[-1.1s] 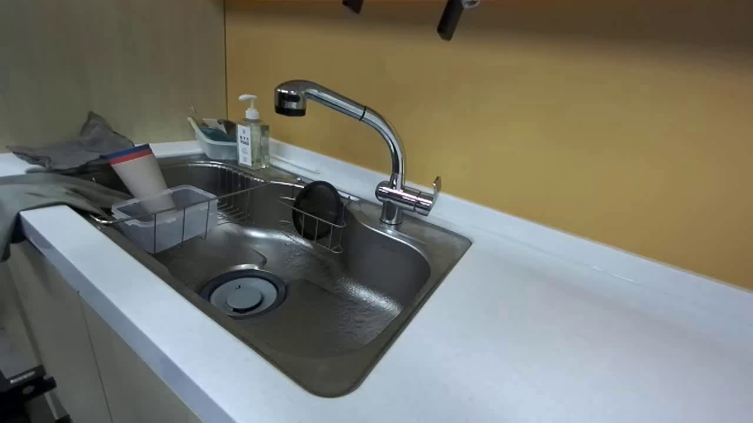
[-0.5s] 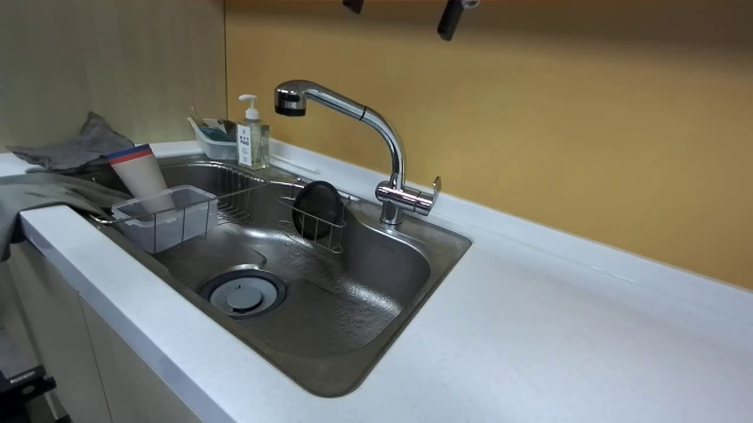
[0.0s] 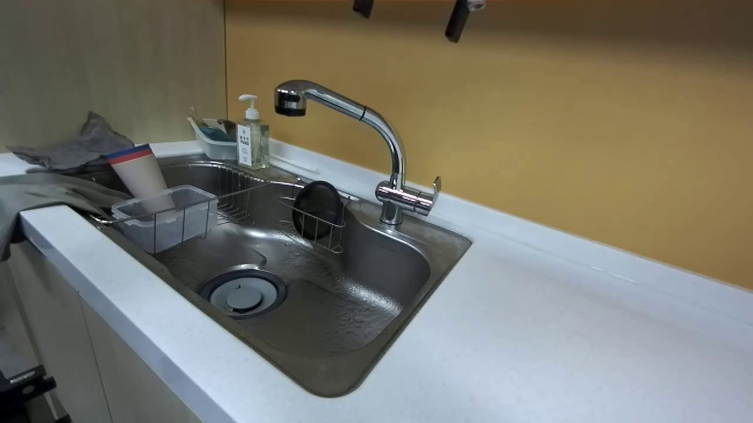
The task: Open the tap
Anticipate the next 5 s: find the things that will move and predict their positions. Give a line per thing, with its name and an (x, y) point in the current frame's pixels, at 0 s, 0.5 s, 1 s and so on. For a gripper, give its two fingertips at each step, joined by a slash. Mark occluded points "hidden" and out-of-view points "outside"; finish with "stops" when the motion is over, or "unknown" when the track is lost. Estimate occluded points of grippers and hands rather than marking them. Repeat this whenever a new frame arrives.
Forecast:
black robot gripper: (366, 16)/(453, 41) (384, 55)/(459, 74) (403, 93)/(466, 107) (418, 127)/(470, 137) (419, 146)/(470, 156) (420, 165)/(469, 176) (420, 181)/(468, 192) (425, 186)/(473, 197) (434, 191)/(482, 202) (441, 195)/(489, 204) (445, 194)/(494, 202)

